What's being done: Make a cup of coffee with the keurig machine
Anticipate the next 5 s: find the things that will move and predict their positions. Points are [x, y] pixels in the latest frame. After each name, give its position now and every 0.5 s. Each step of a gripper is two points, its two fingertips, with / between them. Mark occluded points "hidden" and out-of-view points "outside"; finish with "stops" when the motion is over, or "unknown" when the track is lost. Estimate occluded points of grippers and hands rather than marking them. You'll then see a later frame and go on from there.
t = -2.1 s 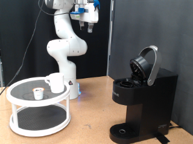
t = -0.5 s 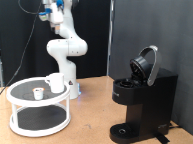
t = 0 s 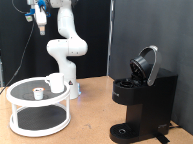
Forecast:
white coffee pod with orange rim: [39, 93] [39, 93] [39, 93] [39, 93] [39, 93] [39, 93] [39, 93] [39, 93] [39, 93] [37, 87] [37, 79]
gripper: [41, 32]/[42, 35] [39, 34]/[40, 37] [39, 52]/[40, 55] [39, 66]/[39, 70] [38, 71]/[38, 75] [38, 80]/[38, 86] [38, 87]/[38, 93] [38, 90]/[38, 96] [38, 92]/[38, 95] [37, 88]/[37, 91] [35, 76]/[36, 79]

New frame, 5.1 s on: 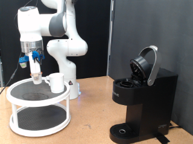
white coffee pod with orange rim: [36, 78] [57, 72] [65, 71] [80, 67] [89, 64] [104, 59] [112, 59] [118, 61] [123, 62] [125, 70] [127, 77]
gripper: [36, 77]/[36, 79] [56, 72]/[56, 74] [63, 70]/[63, 73] [82, 67]/[83, 69] [86, 65]/[87, 67] [103, 59]/[105, 61] [113, 55]/[116, 57] [115, 56]/[117, 58] [121, 62]/[124, 64] [123, 69]/[126, 71] [124, 76]/[127, 78]

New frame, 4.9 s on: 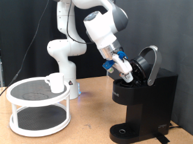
white coffee pod with orange rim: [127, 76] [126, 79] [125, 80] [127, 84] stops
gripper: [125, 75]/[128, 77] [124, 77]/[127, 80] [122, 79]/[125, 81] [121, 79]/[126, 84] [118, 72]/[124, 77] [118, 67]/[124, 71] [122, 52]/[130, 54] [123, 46]/[131, 47] [131, 37]/[139, 38] [144, 31]/[154, 32] [152, 33]/[162, 34]

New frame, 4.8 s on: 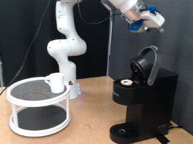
black coffee machine lid with silver handle: [145, 66] [145, 66] [145, 66] [145, 66] [144, 66] [140, 67] [137, 70] [135, 73] [133, 77] [133, 80] [133, 80]
gripper: [150, 31]/[160, 32] [155, 37]/[164, 38] [159, 42]/[162, 43] [159, 44]/[159, 44] [155, 46]/[155, 46] [148, 47]/[148, 47] [135, 53]/[135, 53] [126, 61]/[126, 61] [118, 75]/[118, 75] [117, 84]/[117, 84] [118, 84]/[118, 84]

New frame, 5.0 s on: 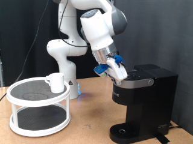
gripper: [118, 84]/[118, 84] [117, 84]/[117, 84] [117, 80]/[117, 80] [116, 76]/[116, 76] [121, 64]/[121, 64] [111, 63]/[111, 63] [105, 60]/[105, 60] [94, 66]/[94, 66] [81, 63]/[81, 63] [76, 63]/[76, 63] [61, 55]/[61, 55]

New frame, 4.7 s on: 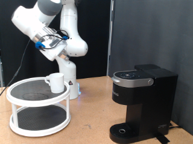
gripper: [69, 60]/[69, 60] [55, 53]/[55, 53] [51, 52]/[51, 52] [46, 55]/[46, 55] [46, 61]/[46, 61] [47, 66]/[42, 70] [49, 72]/[43, 78] [51, 75]/[45, 81] [50, 76]/[46, 80] [48, 78]/[47, 78] [48, 77]/[48, 77]

